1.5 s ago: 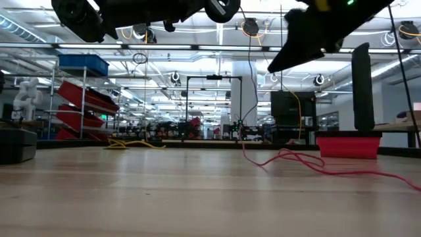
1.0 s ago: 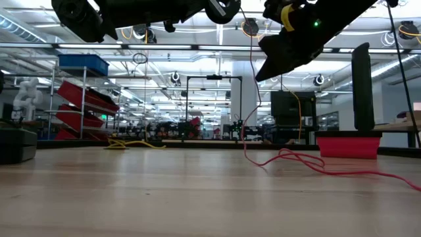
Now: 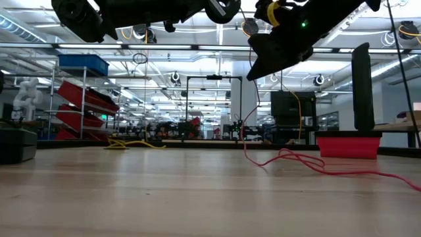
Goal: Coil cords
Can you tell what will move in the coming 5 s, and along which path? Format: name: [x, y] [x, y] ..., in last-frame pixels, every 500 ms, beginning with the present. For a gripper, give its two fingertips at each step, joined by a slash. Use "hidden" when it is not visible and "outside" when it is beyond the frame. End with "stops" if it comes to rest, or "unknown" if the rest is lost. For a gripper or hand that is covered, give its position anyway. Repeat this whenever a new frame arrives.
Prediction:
black spool: [222, 5] [223, 11] [224, 16] [224, 25] [223, 40] [223, 45] [224, 46] [224, 43] [225, 40] [226, 30] [225, 31]
red cord: [301, 157] [301, 158] [301, 160] [300, 160] [301, 161] [308, 159] [313, 158] stops
robot's left gripper: outside outside [214, 9]/[214, 9] [215, 14]/[215, 14] [216, 32]/[216, 32] [216, 38]/[216, 38] [218, 35]/[218, 35] [219, 32]/[219, 32] [219, 24]/[219, 24] [219, 18]/[219, 18] [219, 20]/[219, 20]
robot's right gripper: [250, 78]/[254, 77] [241, 78]/[241, 78] [216, 68]/[216, 68] [210, 57]/[210, 57] [202, 41]/[202, 41] [233, 36]/[233, 36] [254, 41]/[254, 41] [264, 61]/[264, 61] [254, 83]/[254, 83] [258, 101]/[260, 100] [244, 96]/[247, 95]

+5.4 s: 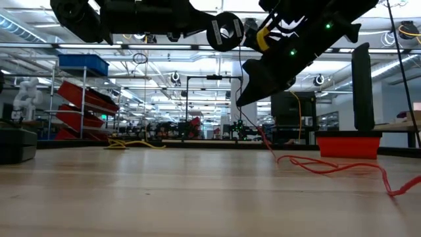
black spool: [225, 32] [225, 31] [226, 32] [226, 34] [225, 33] [225, 31] [225, 42] [225, 56] [226, 58] [228, 53] [228, 49]
red cord: [314, 160] [314, 160] [314, 160] [313, 160] [314, 160] [314, 159] [309, 159] [302, 158] [293, 152] [284, 145] [278, 148]
robot's left gripper: [219, 21]/[219, 21] [219, 19]/[219, 19] [219, 21]/[219, 21] [220, 23]/[220, 23] [220, 22]/[220, 22] [219, 20]/[219, 20] [221, 32]/[221, 32] [221, 44]/[221, 44] [221, 48]/[221, 48] [223, 41]/[223, 41] [223, 42]/[223, 42]
robot's right gripper: [239, 104]/[242, 103] [238, 103]/[240, 103] [231, 109]/[234, 108] [229, 109]/[232, 108] [229, 107]/[233, 106] [228, 101]/[228, 101] [213, 72]/[213, 72] [203, 47]/[203, 47] [241, 38]/[241, 38] [253, 74]/[253, 74] [251, 98]/[251, 98]

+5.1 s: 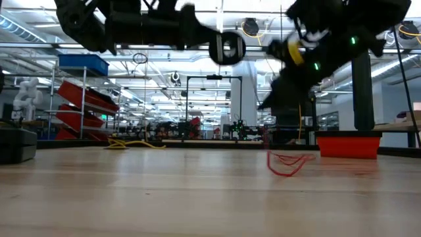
black spool: [228, 49] [228, 50] [228, 50] [228, 50] [228, 49] [227, 53] [226, 59] stops
red cord: [277, 148] [273, 150] [271, 150] [271, 150] [272, 150] [260, 147] [254, 144] [269, 128] [277, 123] [278, 126] [278, 129]
robot's left gripper: [223, 37]/[223, 37] [223, 37]/[223, 37] [223, 36]/[223, 36] [223, 36]/[223, 36] [223, 36]/[223, 36] [222, 37]/[222, 37] [222, 45]/[222, 45] stops
robot's right gripper: [256, 105]/[256, 105] [260, 105]/[262, 103] [250, 114]/[253, 113] [243, 116]/[246, 115] [240, 109]/[240, 109] [212, 74]/[212, 74] [203, 51]/[203, 51] [238, 47]/[238, 47] [261, 60]/[261, 60] [268, 100]/[268, 99] [270, 110]/[270, 109]

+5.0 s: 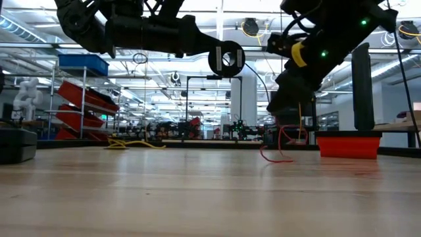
red cord: [278, 129] [280, 128] [278, 126] [271, 126] [235, 129] [228, 124] [220, 117] [231, 115] [257, 116] [249, 127] [246, 129]
robot's right gripper: [270, 110]/[270, 109] [273, 110]/[274, 109] [270, 111]/[270, 111] [262, 109]/[262, 109] [217, 92]/[217, 92] [209, 80]/[209, 80] [202, 59]/[202, 59] [237, 44]/[237, 44] [263, 72]/[263, 72] [265, 97]/[267, 97] [253, 104]/[256, 104]

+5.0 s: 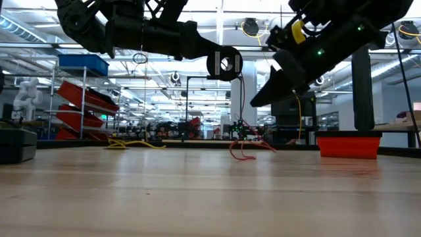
red cord: [246, 129] [246, 129] [245, 128] [219, 127] [219, 116] [226, 107] [229, 106] [231, 107] [233, 108] [228, 108] [222, 107]
robot's right gripper: [253, 104]/[256, 104] [246, 124]/[249, 123] [242, 126]/[242, 126] [196, 109]/[196, 109] [200, 88]/[200, 88] [213, 52]/[213, 52] [249, 61]/[249, 61] [254, 83]/[255, 83] [251, 99]/[254, 100] [235, 108]/[239, 109] [230, 97]/[233, 99]

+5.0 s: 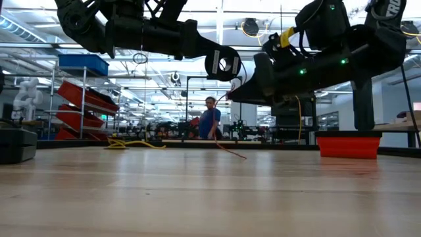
red cord: [222, 107] [218, 108] [214, 108] [206, 109] [191, 111] [190, 116] [201, 131] [230, 154] [244, 85] [237, 107] [230, 134]
robot's right gripper: [230, 97]/[233, 99] [230, 101]/[232, 103] [221, 91]/[223, 93] [218, 91]/[220, 93] [172, 102]/[175, 104] [171, 113]/[172, 113] [164, 127]/[171, 139] [220, 117]/[210, 157] [298, 112]/[278, 146] [384, 144]/[358, 160] [274, 106]/[286, 103]

